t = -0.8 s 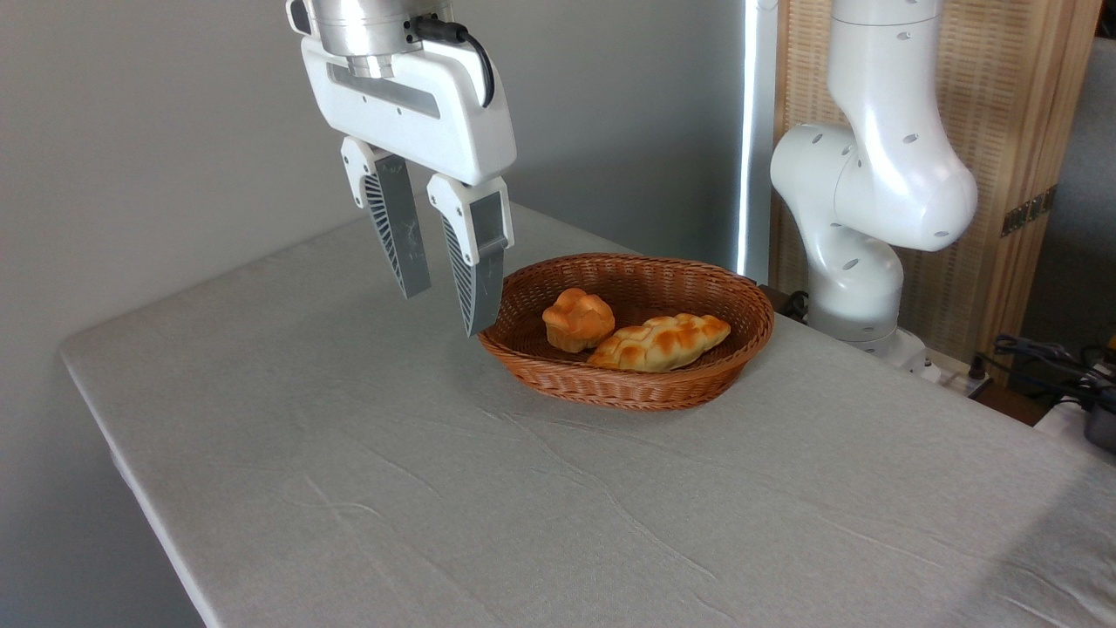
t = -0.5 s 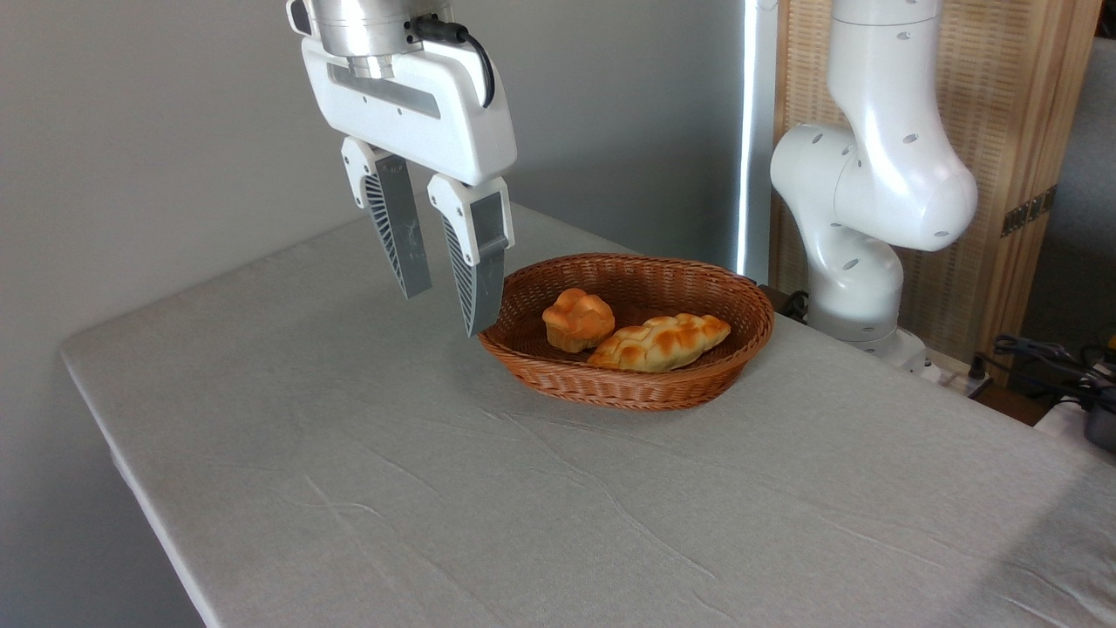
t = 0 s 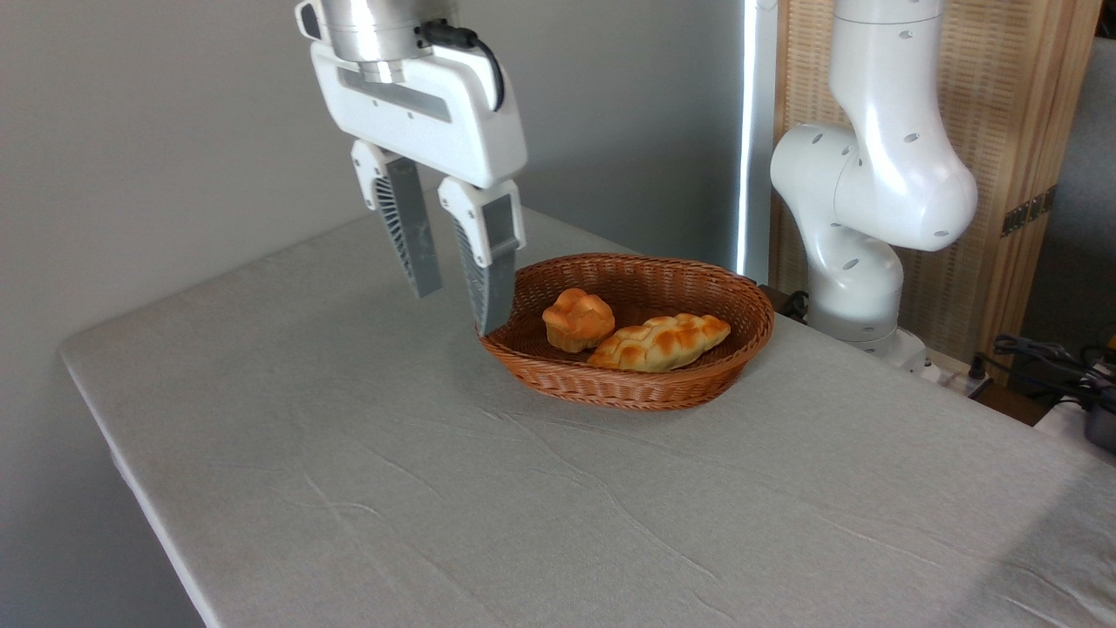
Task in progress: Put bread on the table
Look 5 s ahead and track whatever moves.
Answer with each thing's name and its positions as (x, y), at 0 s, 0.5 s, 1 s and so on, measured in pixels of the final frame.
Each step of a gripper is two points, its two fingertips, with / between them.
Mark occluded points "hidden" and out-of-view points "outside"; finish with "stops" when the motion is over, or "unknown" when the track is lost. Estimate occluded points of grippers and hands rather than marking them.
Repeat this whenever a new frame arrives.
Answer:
round orange bread roll: (579, 321) (579, 321) (579, 321) (579, 321) (579, 321) (578, 321) (578, 322) (564, 307) (526, 302) (438, 372) (396, 406)
robot gripper: (429, 293)/(493, 330) (491, 284)/(538, 320) (528, 283)/(557, 314) (548, 294)/(565, 317) (564, 314)/(573, 334) (568, 325)/(574, 342) (568, 330)/(573, 343) (554, 314)/(557, 325) (515, 304)/(516, 315) (426, 370)/(423, 381) (383, 405)/(379, 417)

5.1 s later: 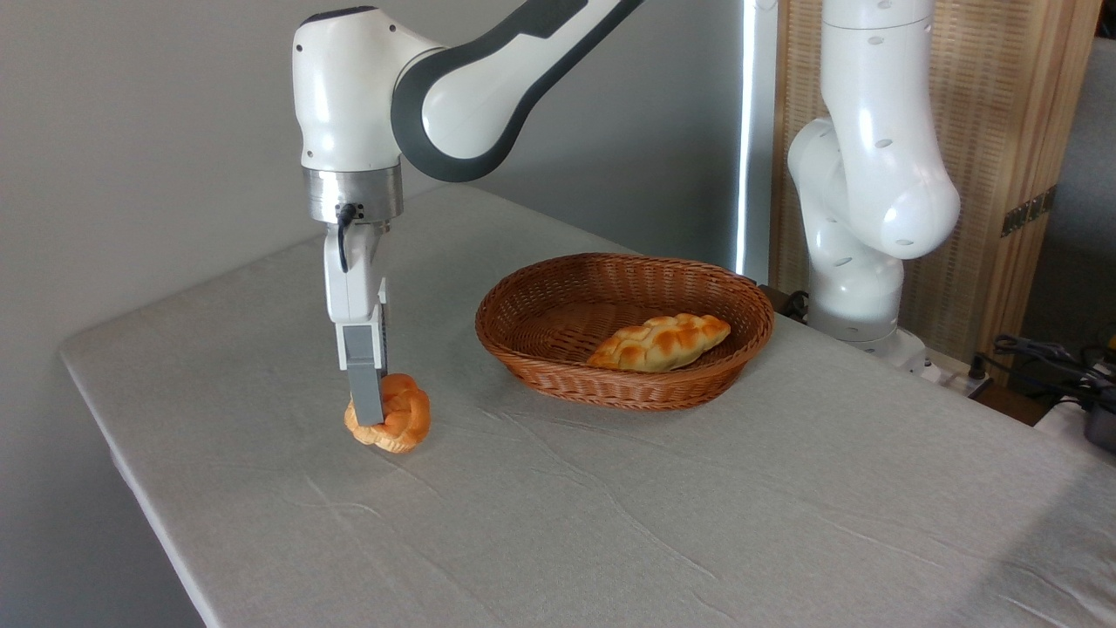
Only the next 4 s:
robot gripper: (375, 412)/(370, 424) (378, 399)/(366, 431) (338, 372)/(335, 412) (405, 281)/(443, 323) (411, 288)/(455, 330) (417, 296)/(467, 337) (420, 293)/(474, 335) stops

